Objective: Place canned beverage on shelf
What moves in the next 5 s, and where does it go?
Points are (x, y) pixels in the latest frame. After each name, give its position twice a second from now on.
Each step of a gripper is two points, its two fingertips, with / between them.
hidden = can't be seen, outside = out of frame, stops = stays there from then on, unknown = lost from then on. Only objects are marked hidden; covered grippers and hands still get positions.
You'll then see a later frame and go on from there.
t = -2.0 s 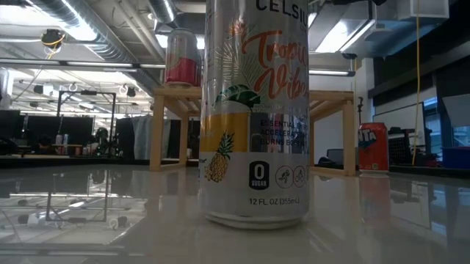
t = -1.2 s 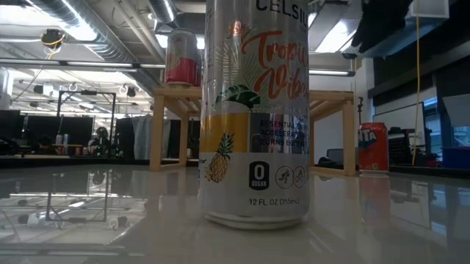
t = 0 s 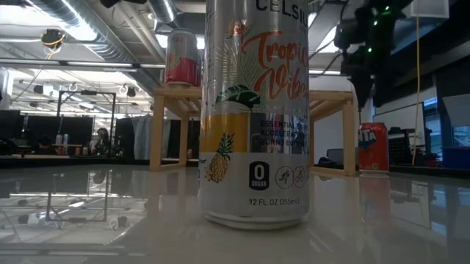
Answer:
orange Fanta can: (373, 148) (374, 148) (375, 148) (375, 147) (374, 144) (373, 142) (359, 94) (319, 52) hidden hidden hidden
robot's left gripper: (146, 3)/outside (147, 4)/outside (147, 4)/outside (147, 5)/outside (147, 5)/outside (147, 6)/outside (150, 9)/outside (153, 15)/outside stops
robot's right gripper: (359, 103)/(375, 102) (359, 119)/(376, 118) (361, 128)/(378, 126) (360, 129)/(377, 127) (362, 136)/(383, 134) (368, 135)/(381, 133) (356, 93)/(368, 93) (323, 42)/(332, 48) (284, 20)/(289, 33) (266, 37)/(272, 48) (264, 40)/(269, 50)

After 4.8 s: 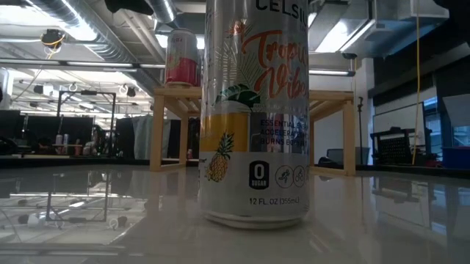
robot's right gripper: (264, 40)/(270, 50) (264, 40)/(269, 50) (258, 46)/(263, 55) (262, 56)/(266, 63) (257, 59)/(262, 66) (253, 59)/(258, 66) (251, 59)/(256, 65) (248, 56)/(255, 61) (261, 64)/(266, 63) (245, 27)/(253, 38) (233, 50)/(242, 61)

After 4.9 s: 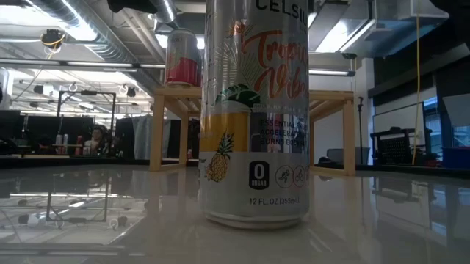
robot's left gripper: (157, 13)/outside (157, 13)/outside (157, 13)/outside (157, 13)/outside (157, 13)/outside (159, 10)/outside outside outside outside outside outside
robot's right gripper: (233, 49)/(242, 60) (237, 56)/(245, 64) (243, 44)/(245, 53) (243, 46)/(242, 54) (243, 46)/(242, 55) (254, 6)/(252, 21) outside outside outside outside outside

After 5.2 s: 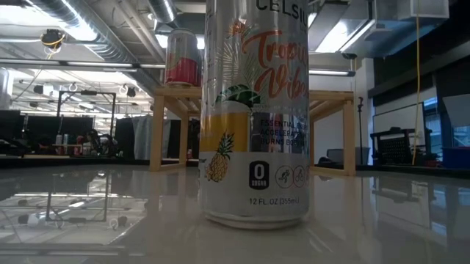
orange Fanta can: hidden hidden hidden hidden hidden (133, 52) (175, 97) (189, 105) (203, 114) (206, 118) (208, 126)
robot's left gripper: outside outside outside outside outside (132, 38)/(145, 23) (172, 88)/(188, 76) (186, 101)/(206, 87) (198, 100)/(220, 84) (201, 100)/(224, 85) (202, 108)/(226, 92)
robot's right gripper: outside outside outside outside outside outside (362, 2)/(349, 15) (360, 15)/(349, 26) stops

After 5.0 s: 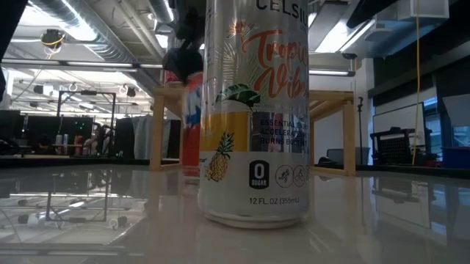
robot's left gripper: (202, 108)/(226, 92) (199, 69)/(228, 33) outside (78, 10)/outside (81, 9)/outside (82, 9)/outside (84, 9)/outside (84, 9)/outside (87, 9)/outside stops
robot's right gripper: (359, 14)/(348, 26) (358, 12)/(347, 25) outside/(313, 4) outside (189, 34)/(210, 60) (194, 83)/(217, 97) (198, 89)/(213, 96) (196, 90)/(220, 102) (196, 95)/(210, 101) (211, 11)/(219, 25) (240, 14)/(246, 22)

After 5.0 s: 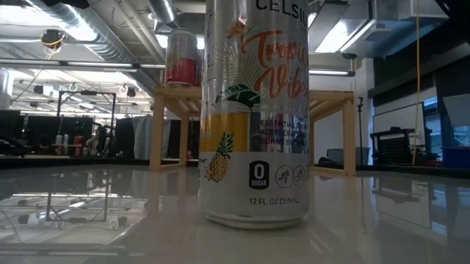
robot's left gripper: (88, 8)/outside (88, 8)/outside (88, 8)/outside (87, 8)/outside (87, 8)/outside (87, 8)/outside (89, 4)/outside (94, 2)/outside (95, 2)/outside stops
robot's right gripper: (242, 15)/(247, 22) (240, 30)/(246, 36) (236, 39)/(242, 44) (236, 40)/(244, 45) (237, 39)/(244, 42) (238, 37)/(246, 39) outside/(253, 10) outside outside/(374, 9) outside outside

